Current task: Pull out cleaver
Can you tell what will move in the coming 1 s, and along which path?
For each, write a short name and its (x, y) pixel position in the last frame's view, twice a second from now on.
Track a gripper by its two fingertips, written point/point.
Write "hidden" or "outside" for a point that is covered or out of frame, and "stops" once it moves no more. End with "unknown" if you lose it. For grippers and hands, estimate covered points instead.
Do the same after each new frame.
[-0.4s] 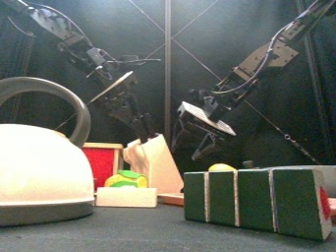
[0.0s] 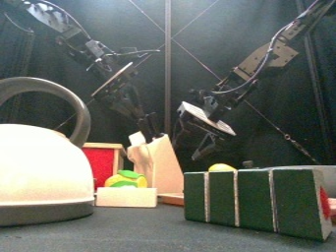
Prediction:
toy cleaver with black handle: (142, 146) (135, 129) (120, 104)
left gripper: (136, 123)/(140, 120) (130, 107)/(134, 104) (108, 80)/(112, 77)

